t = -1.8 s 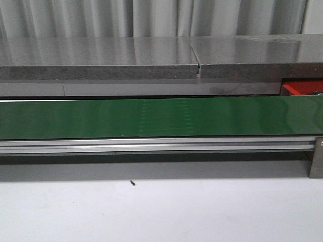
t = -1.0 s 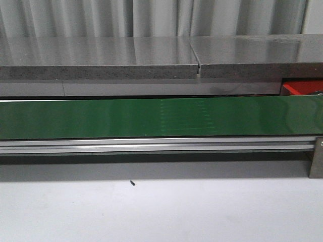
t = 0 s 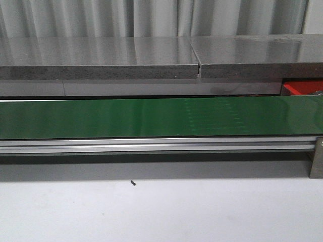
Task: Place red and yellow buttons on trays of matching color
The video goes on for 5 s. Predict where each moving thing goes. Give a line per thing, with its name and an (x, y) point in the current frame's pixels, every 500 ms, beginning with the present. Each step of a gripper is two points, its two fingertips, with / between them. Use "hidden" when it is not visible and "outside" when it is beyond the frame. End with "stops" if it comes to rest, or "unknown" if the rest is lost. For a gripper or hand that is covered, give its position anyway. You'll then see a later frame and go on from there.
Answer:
yellow push button: hidden hidden hidden hidden hidden (2, 110) (6, 101) (15, 99) (29, 99) (42, 99) (54, 99)

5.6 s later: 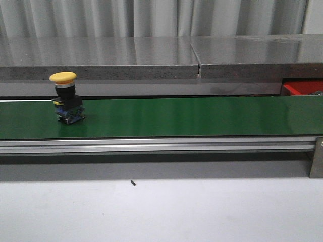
yellow push button: (67, 98) (80, 98) (92, 98) (105, 98) (120, 97) (134, 97) (158, 91) (196, 76) (234, 62) (257, 53) hidden
red push button: hidden hidden hidden (3, 106) (8, 98) (19, 97) (31, 97) (43, 97) (55, 96) (68, 96) (81, 96)
robot's right gripper: outside outside outside outside (227, 13)/(255, 10) (175, 52)/(201, 47) (146, 80)/(169, 74) (143, 82)/(160, 77) (183, 43)/(201, 41) (308, 36)/outside outside

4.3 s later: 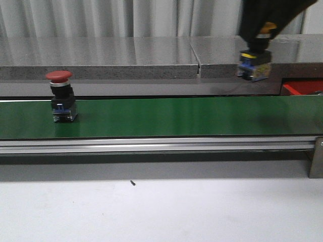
red push button: (62, 96) (76, 96) (90, 96) (103, 96) (116, 95) (130, 95) (142, 95) (156, 95) (170, 95) (182, 94) (194, 94)
robot's right gripper: (251, 34)/(271, 33) outside outside outside outside outside outside (281, 24)/(307, 25) (216, 58)/(238, 56) (192, 74)/(217, 70) (180, 85)/(195, 83)

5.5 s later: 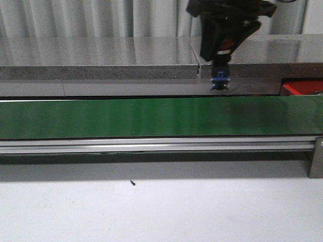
robot's right gripper: (205, 56)/(221, 55) (304, 48)/(322, 49) outside outside outside outside outside outside outside outside outside

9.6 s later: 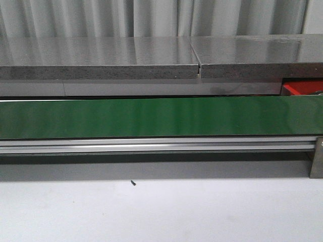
yellow push button: hidden hidden hidden hidden hidden hidden hidden (1, 114) (3, 106) (8, 103) (18, 101)

